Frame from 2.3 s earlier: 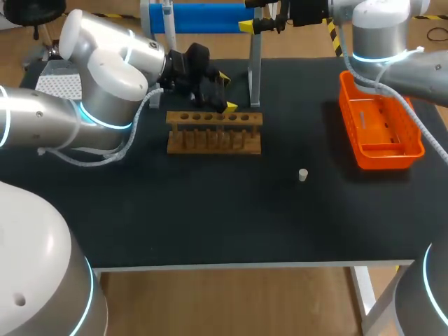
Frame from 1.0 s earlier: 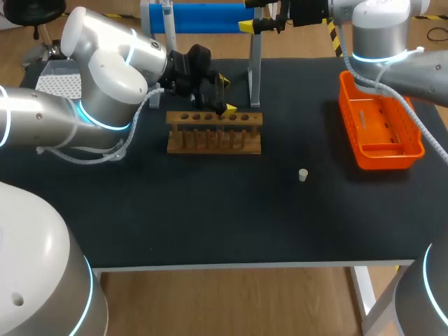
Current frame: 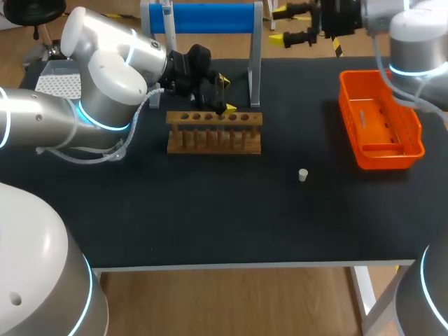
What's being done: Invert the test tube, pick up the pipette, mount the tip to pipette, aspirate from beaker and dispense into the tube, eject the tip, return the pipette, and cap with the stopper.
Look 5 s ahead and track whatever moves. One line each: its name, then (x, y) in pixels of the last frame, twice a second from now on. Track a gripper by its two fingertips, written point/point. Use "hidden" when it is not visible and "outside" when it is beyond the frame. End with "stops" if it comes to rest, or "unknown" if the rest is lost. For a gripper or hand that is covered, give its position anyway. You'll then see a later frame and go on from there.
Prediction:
robot's right gripper: (267, 40)/(270, 18) (308, 77)/(312, 54) (326, 117)/(331, 92) (330, 145)/(337, 118) (322, 160)/(334, 135) (315, 169)/(325, 145) (310, 176)/(320, 153) (303, 182)/(313, 159) (298, 182)/(308, 160) (294, 181)/(303, 163) (295, 180)/(301, 167)

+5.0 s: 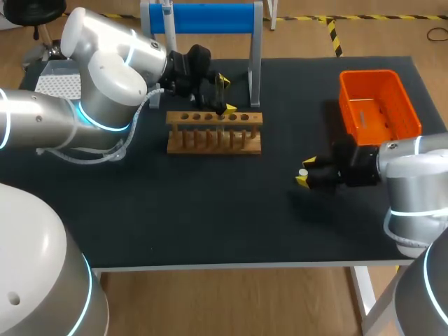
small white stopper: (303, 175) (303, 175) (303, 175) (303, 175) (303, 174) (303, 174) (302, 169) (298, 145) (296, 124) (295, 121) (286, 107)
robot's right gripper: (295, 180)/(301, 167) (294, 179)/(299, 168) (294, 179)/(298, 169) (294, 179)/(299, 170) (295, 178)/(299, 170) (296, 177)/(299, 173) (296, 173)/(298, 169) (293, 148)/(295, 143) (291, 126)/(292, 121) (291, 125)/(292, 121) (282, 108)/(283, 103)

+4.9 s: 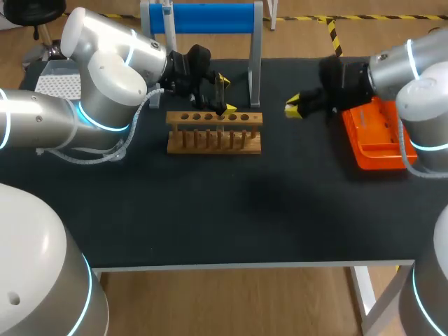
small white stopper: (290, 110) (271, 96) (252, 83) (236, 74) (228, 71) (225, 70) (222, 69) (220, 70) (219, 72) (219, 74) (219, 78)
robot's right gripper: (285, 114)/(286, 109) (264, 89)/(265, 84) (245, 81)/(244, 76) (231, 78)/(231, 74) (223, 75)/(222, 70) (221, 73)/(221, 69) (217, 73)/(217, 68) (214, 73)/(213, 69) (214, 77)/(213, 72) (213, 76)/(212, 72) (214, 82)/(213, 78)

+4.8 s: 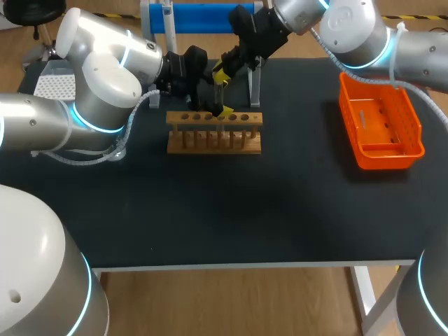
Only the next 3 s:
robot's right gripper: (213, 81)/(212, 76) (217, 88)/(216, 74) (229, 86)/(226, 62) (227, 73)/(225, 62) (216, 66)/(216, 66) (212, 71)/(212, 71) (212, 76)/(212, 75)

